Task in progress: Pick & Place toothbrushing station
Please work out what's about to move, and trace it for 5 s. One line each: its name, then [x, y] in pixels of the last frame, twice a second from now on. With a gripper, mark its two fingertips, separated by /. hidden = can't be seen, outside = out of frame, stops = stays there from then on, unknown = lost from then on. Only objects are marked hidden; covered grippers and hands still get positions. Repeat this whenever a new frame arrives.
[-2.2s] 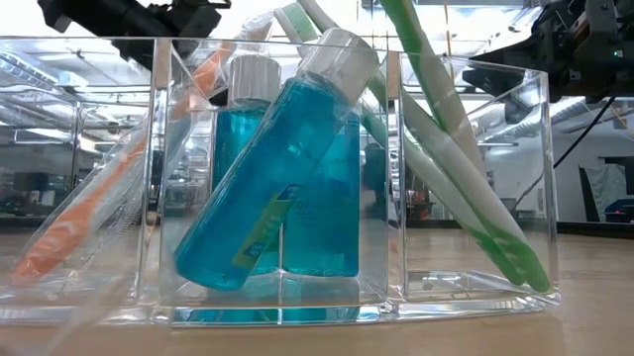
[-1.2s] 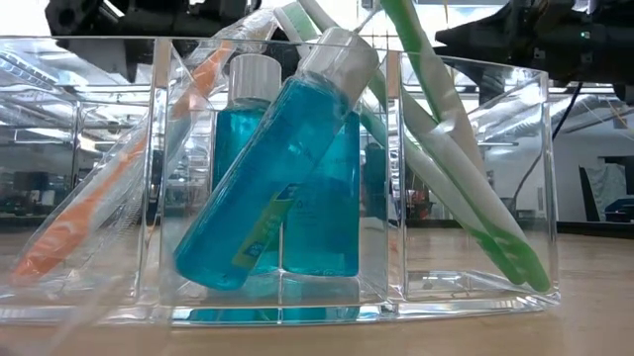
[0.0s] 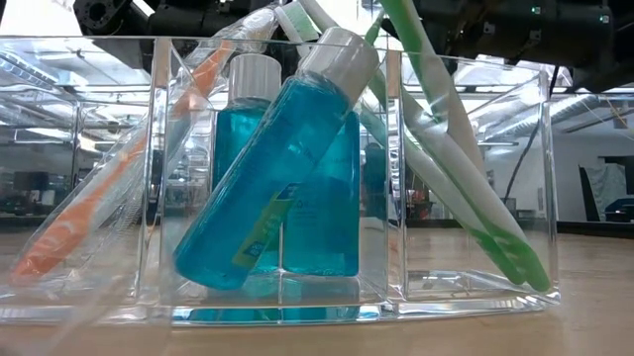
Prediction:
clear acrylic organizer: [271, 182] [271, 182] [271, 182] [271, 182] [271, 182] [271, 182] [271, 182] [271, 182] [297, 182] stops
green and white toothbrush: [363, 49] [365, 51] [364, 51] [363, 49] [319, 8] hidden hidden [450, 25] [456, 89] [460, 118] [456, 124]
robot's left gripper: [361, 61]/[361, 60] [360, 68]/[361, 67] [360, 69]/[360, 68] [356, 75]/[358, 68] [313, 58]/[316, 42] [310, 89]/[316, 77] [306, 97]/[313, 86] stops
robot's right gripper: [383, 8]/[380, 29] [373, 11]/[371, 24] [372, 16]/[372, 17] [376, 4]/[376, 5] outside outside outside outside [431, 12]/[429, 15] [417, 32]/[411, 39] [424, 5]/[395, 39]

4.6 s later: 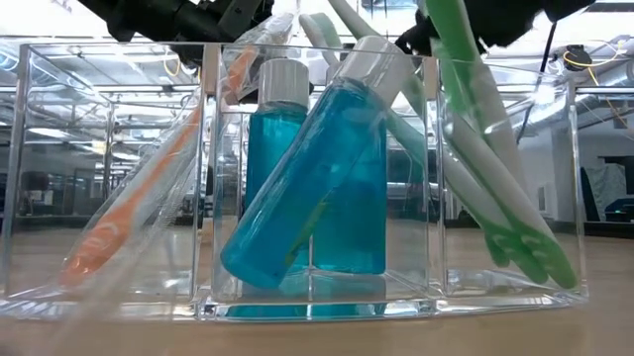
robot's left gripper: [305, 100]/[311, 89] [303, 102]/[310, 92] [286, 130]/[291, 122] [227, 189]/[227, 196] [245, 196]/[236, 200] [251, 235]/[241, 242] [235, 250]/[235, 251] [249, 164]/[249, 164] [301, 38]/[300, 37] [318, 66]/[318, 66] [319, 69]/[319, 68]
robot's right gripper: [419, 40]/[410, 49] outside/[390, 23] outside outside outside outside outside outside/[400, 5] [349, 29]/[350, 44] [331, 21]/[333, 40] [327, 36]/[329, 45]

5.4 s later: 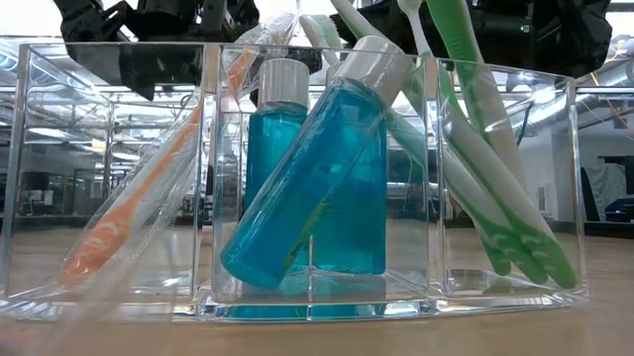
orange and white toothbrush: [307, 65] [300, 69] [310, 87] [310, 87] [309, 82] [308, 78] [308, 77] [308, 77] [308, 77] [308, 79] [277, 15]
robot's left gripper: [320, 67]/[320, 65] [314, 109]/[314, 105] [309, 116]/[309, 112] [308, 86]/[308, 81] [308, 75]/[303, 56] [314, 64]/[310, 43] [319, 74]/[316, 54] [325, 81]/[323, 62] [327, 72]/[325, 53] [326, 58]/[326, 57] outside
robot's right gripper: [330, 24]/[330, 25] [317, 25]/[317, 25] [315, 69]/[315, 69] [314, 65]/[314, 65] [313, 56]/[313, 57] [312, 51]/[312, 52] [311, 45]/[311, 46] [312, 48]/[312, 48] [312, 48]/[312, 48] [312, 50]/[312, 50] [348, 43]/[347, 51]

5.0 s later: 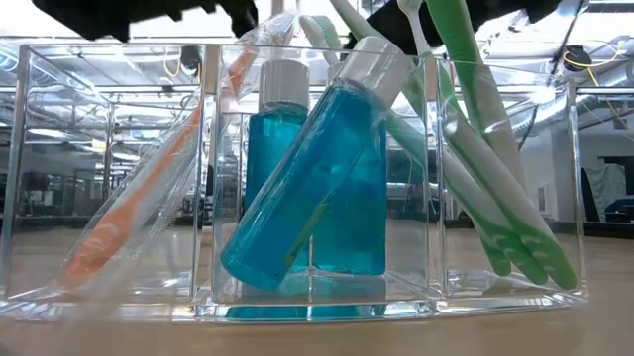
orange and white toothbrush: [277, 15] hidden [138, 12] [169, 37] [182, 87] [179, 108] [172, 129] stops
robot's left gripper: outside outside outside outside [241, 4]/[239, 0] [242, 38]/[240, 30] [251, 23]/outside [234, 14]/outside [252, 111]/[259, 97] [252, 188]/[262, 185] [270, 225]/[282, 223]
robot's right gripper: [348, 43]/[347, 51] [369, 18]/[368, 28] [368, 8]/[367, 19] [370, 5]/[368, 16] [370, 5]/[368, 16] [370, 6]/[368, 17] [370, 6]/[368, 17] [370, 10]/[369, 20] [369, 23]/[369, 32] [370, 26]/[369, 35] [369, 30]/[368, 38]

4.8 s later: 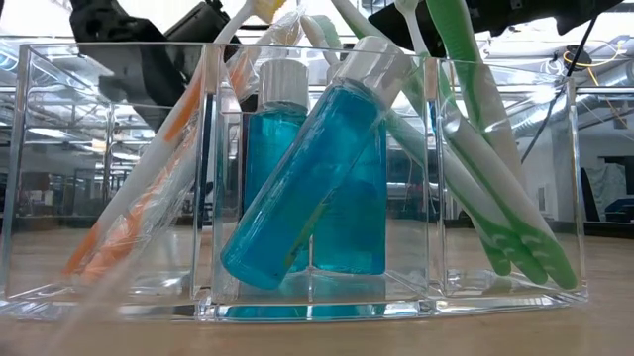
orange and white toothbrush: hidden hidden hidden hidden hidden hidden [289, 15] [292, 7] [293, 8] [297, 9] [317, 15]
robot's left gripper: [263, 214]/[274, 211] [265, 232]/[277, 233] [270, 233]/[271, 233] [274, 207]/[275, 206] [268, 92]/[268, 92] [295, 41]/[295, 41] [297, 12]/[297, 12] [283, 28]/[283, 27] [279, 37]/[279, 37] [279, 52]/[279, 52] [277, 85]/[276, 79]
robot's right gripper: [369, 29]/[368, 37] [369, 30]/[368, 38] [369, 33]/[369, 41] [370, 35]/[369, 43] [374, 52]/[375, 61] [367, 43]/[367, 52] [356, 37]/[357, 51] outside outside outside outside

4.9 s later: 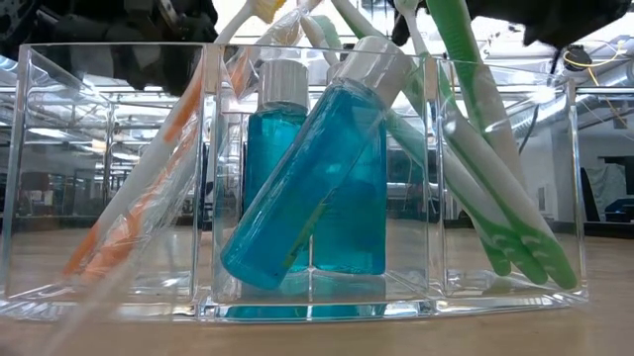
orange and white toothbrush: [311, 6] [342, 53] [344, 55] [346, 55] [347, 56] [309, 32] [260, 2] [159, 4] [143, 29] [148, 60] [153, 91]
robot's left gripper: [277, 75]/[277, 71] [304, 70]/[302, 41] [333, 38]/[331, 0] [379, 41]/[383, 5] [379, 51]/[385, 20] [377, 11]/[377, 10] outside outside outside outside [237, 14]/[235, 10]
robot's right gripper: outside [358, 6]/[358, 7] [356, 15]/[356, 16] [356, 18]/[356, 19] [357, 15]/[357, 16] [357, 16]/[356, 24] outside/[376, 16] stops

